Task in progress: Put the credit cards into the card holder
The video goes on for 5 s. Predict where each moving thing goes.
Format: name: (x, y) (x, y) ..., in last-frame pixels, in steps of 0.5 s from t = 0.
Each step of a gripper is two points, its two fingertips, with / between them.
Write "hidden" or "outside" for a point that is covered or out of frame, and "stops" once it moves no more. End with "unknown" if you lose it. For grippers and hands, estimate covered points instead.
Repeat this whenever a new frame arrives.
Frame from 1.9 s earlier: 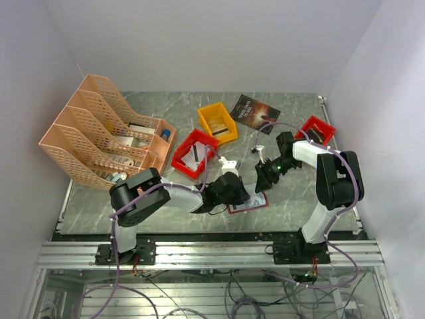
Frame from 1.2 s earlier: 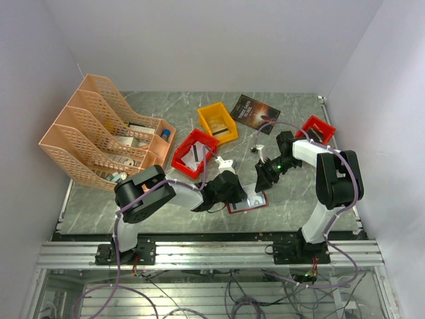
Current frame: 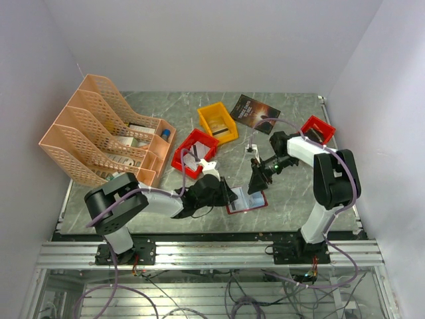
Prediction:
robot's left gripper: (234, 197)/(237, 196) (234, 197)/(236, 196) (230, 196)/(232, 196) (217, 190)/(220, 190) (216, 201)/(223, 201) (216, 200)/(225, 204) (218, 199)/(227, 204) (215, 198)/(224, 200) (215, 196)/(228, 201) (220, 193)/(231, 199) (222, 199)/(222, 199)
robot's right gripper: (248, 193)/(248, 189) (242, 200)/(241, 196) (240, 197)/(240, 196) (236, 199)/(236, 198) stops

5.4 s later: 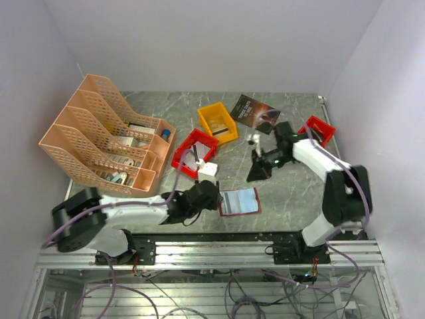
red bin with black cards: (313, 134) (313, 136) (311, 140) (310, 141) (309, 140) (309, 140) (311, 139) (312, 138) (312, 138) (311, 138) (304, 145)
robot's left gripper: (216, 194)/(220, 196) (207, 183)/(219, 186) (206, 183)/(219, 188) (201, 180)/(216, 186) (201, 181)/(217, 187) stops
robot's right gripper: (247, 181)/(247, 179) (263, 146)/(271, 130) (300, 137)/(313, 128) (303, 136)/(317, 127) (304, 133)/(316, 128) (303, 134)/(314, 130) (306, 134)/(314, 131) (312, 133)/(318, 131) (308, 133)/(317, 131) (301, 138)/(306, 136) (292, 152)/(293, 151)

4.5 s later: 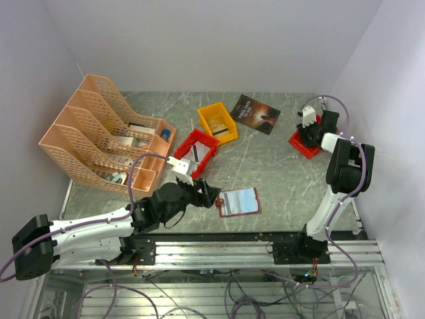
red bin with black cards: (311, 138) (303, 145) (291, 158) (292, 157) (291, 157) (279, 161) (268, 165) (266, 166) stops
black credit card: hidden hidden hidden (294, 156) (293, 157) (281, 161) (269, 165) hidden hidden hidden hidden
robot's left gripper: (204, 182)/(220, 188) (204, 182)/(218, 188) (207, 185)/(220, 190) (226, 186)/(238, 189) (231, 184)/(243, 185) (236, 183)/(248, 181) (248, 177)/(261, 172) (261, 174)/(274, 168) (255, 168)/(269, 162) stops
robot's right gripper: (300, 139)/(305, 137) (292, 153)/(292, 152) (282, 159)/(284, 156) (302, 135)/(317, 126) (305, 147)/(313, 141) (297, 157)/(298, 156) (282, 158)/(284, 157) (280, 161)/(282, 161) stops

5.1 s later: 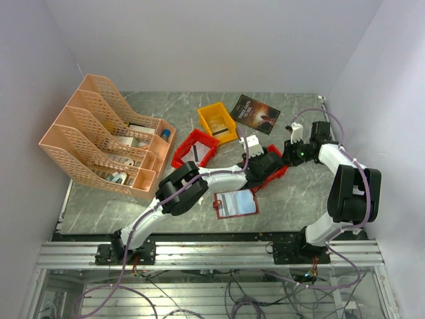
red bin with black cards: (266, 167) (266, 167) (266, 167) (266, 167) (266, 167) (266, 167) (266, 167) (266, 167) (270, 164) (282, 150) (286, 148)
black credit card: hidden hidden hidden hidden hidden hidden hidden hidden hidden (264, 161) (251, 173)
robot's left gripper: (258, 164)/(269, 161) (261, 165)/(268, 163) (264, 163)/(268, 162) (269, 160)/(272, 160) (265, 161)/(271, 159) (265, 163)/(271, 161) (266, 165)/(271, 163) (271, 163)/(271, 163) (268, 157)/(268, 157) (264, 156)/(264, 156) (250, 168)/(250, 168)
robot's right gripper: (280, 162)/(281, 162) (280, 162)/(281, 162) (280, 162)/(281, 162) (279, 163)/(281, 162) (279, 163)/(281, 162) (279, 163)/(281, 162) (279, 163)/(281, 162) (280, 162)/(282, 162) (285, 161)/(287, 160) (302, 147)/(304, 147) (305, 143)/(314, 141)

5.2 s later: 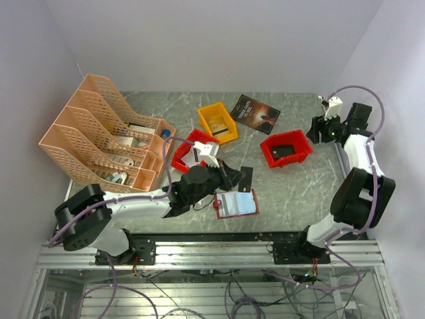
black credit card: (246, 179) (227, 191) (222, 184) (231, 182) (233, 183) (235, 184) (238, 187) (243, 192) (245, 195) (244, 198) (243, 200)
robot's left gripper: (245, 174)/(245, 174) (225, 185)/(225, 185) (220, 179)/(220, 179) (230, 176)/(230, 176) (232, 178)/(232, 178) (217, 176)/(221, 180) (208, 189)/(214, 191) (207, 205)/(217, 205) (211, 206)/(224, 205) (211, 209)/(225, 208) (214, 209)/(224, 208)
robot's right gripper: (307, 135)/(319, 131) (266, 156)/(271, 145) (250, 179)/(248, 166) (239, 179)/(236, 172) (236, 177)/(235, 174) (236, 178)/(236, 178) (241, 185)/(241, 185) (243, 190)/(243, 190) (247, 188)/(247, 188) (246, 191)/(247, 191) (244, 193)/(244, 193)

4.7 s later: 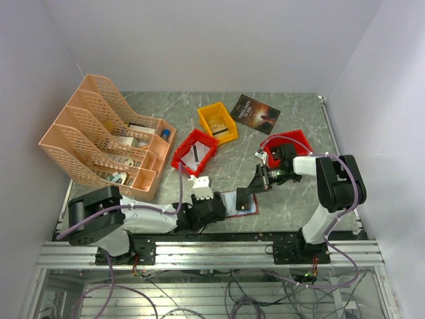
robot's left gripper: (212, 209)/(225, 208) (215, 208)/(224, 208) (215, 207)/(222, 207) (215, 206)/(222, 205) (215, 206)/(222, 205) (216, 205)/(222, 205) (216, 205)/(222, 205) (214, 204)/(221, 204) (240, 202)/(247, 202) (247, 203)/(254, 203) (247, 202)/(253, 202)

